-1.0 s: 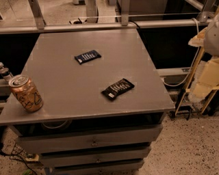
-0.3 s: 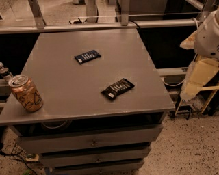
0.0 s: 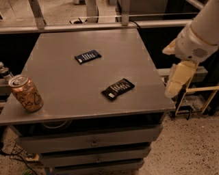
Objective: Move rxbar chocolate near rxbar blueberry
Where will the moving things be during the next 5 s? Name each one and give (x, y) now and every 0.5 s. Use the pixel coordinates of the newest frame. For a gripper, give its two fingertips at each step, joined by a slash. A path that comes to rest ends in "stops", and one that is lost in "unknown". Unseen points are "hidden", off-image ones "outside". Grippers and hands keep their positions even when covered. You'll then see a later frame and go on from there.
black rxbar chocolate bar: (118, 89) (118, 89) (118, 89) (118, 89) (118, 90) (118, 92) (118, 93) (120, 86) (123, 68) (121, 65) (119, 58)
robot gripper: (163, 52)/(168, 96) (142, 63)/(150, 100) (129, 68)/(140, 103) (119, 71)/(132, 105) (116, 75)/(127, 104) (116, 79)/(124, 100) (116, 84)/(120, 97) (118, 77)/(122, 91) (121, 60)/(125, 72) (120, 56)/(123, 69) (119, 49)/(121, 63)

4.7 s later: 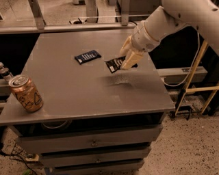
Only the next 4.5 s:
black rxbar chocolate bar: (121, 64) (119, 55) (116, 47) (109, 44) (106, 45) (104, 45) (103, 43) (105, 51) stops
robot gripper: (120, 55)/(123, 68) (119, 46)/(120, 60) (117, 38)/(117, 52) (110, 35)/(110, 49) (106, 36)/(106, 50) (105, 37)/(105, 50) (103, 35)/(103, 48) (104, 27)/(105, 55) (110, 22)/(110, 58) (115, 19)/(113, 58)

